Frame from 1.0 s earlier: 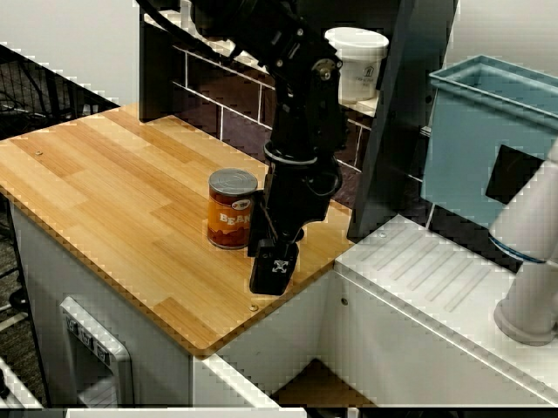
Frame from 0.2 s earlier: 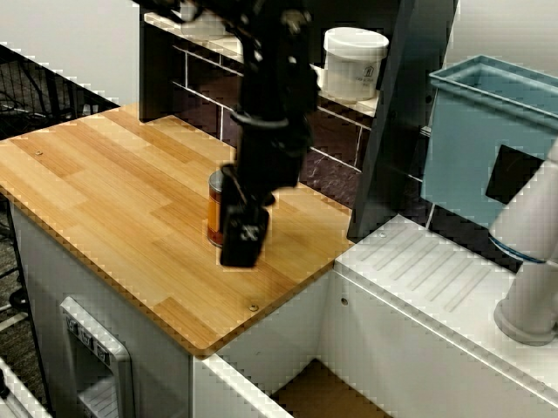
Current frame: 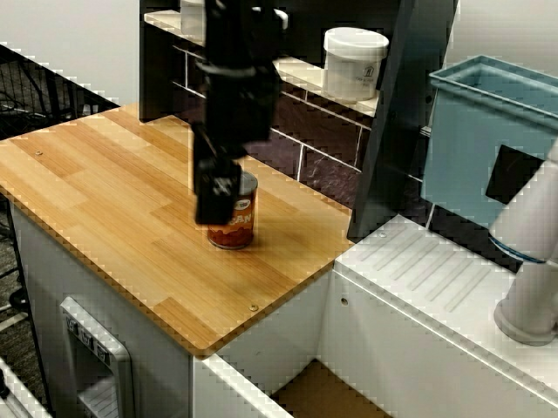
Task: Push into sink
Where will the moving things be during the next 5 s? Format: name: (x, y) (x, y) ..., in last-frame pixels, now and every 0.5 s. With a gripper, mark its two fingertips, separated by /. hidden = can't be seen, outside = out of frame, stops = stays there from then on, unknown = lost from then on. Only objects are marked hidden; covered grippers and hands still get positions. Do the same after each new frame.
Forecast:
orange can of beans: (232, 209) (232, 209) (232, 209) (232, 209) (232, 209) (232, 209) (233, 209) (260, 235) (277, 251) (313, 311) (350, 371)
black robot gripper: (212, 223)/(201, 192) (144, 153)/(121, 127) (118, 126)/(88, 104) (126, 147)/(98, 124) (135, 164)/(110, 140) (172, 180)/(148, 155) (204, 194)/(182, 167) (227, 216)/(207, 187) (243, 229)/(222, 199) (272, 245)/(249, 212) (301, 261)/(276, 226)

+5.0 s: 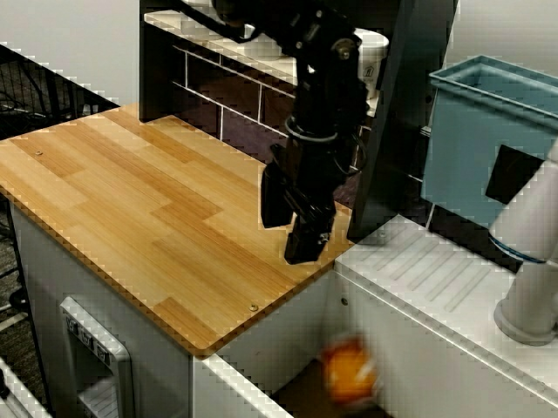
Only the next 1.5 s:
orange can of beans: (350, 371) (350, 406) (354, 412) (355, 413)
black robot gripper: (301, 261)/(276, 226) (314, 279)/(289, 240) (312, 283)/(289, 244) (312, 283)/(289, 244)

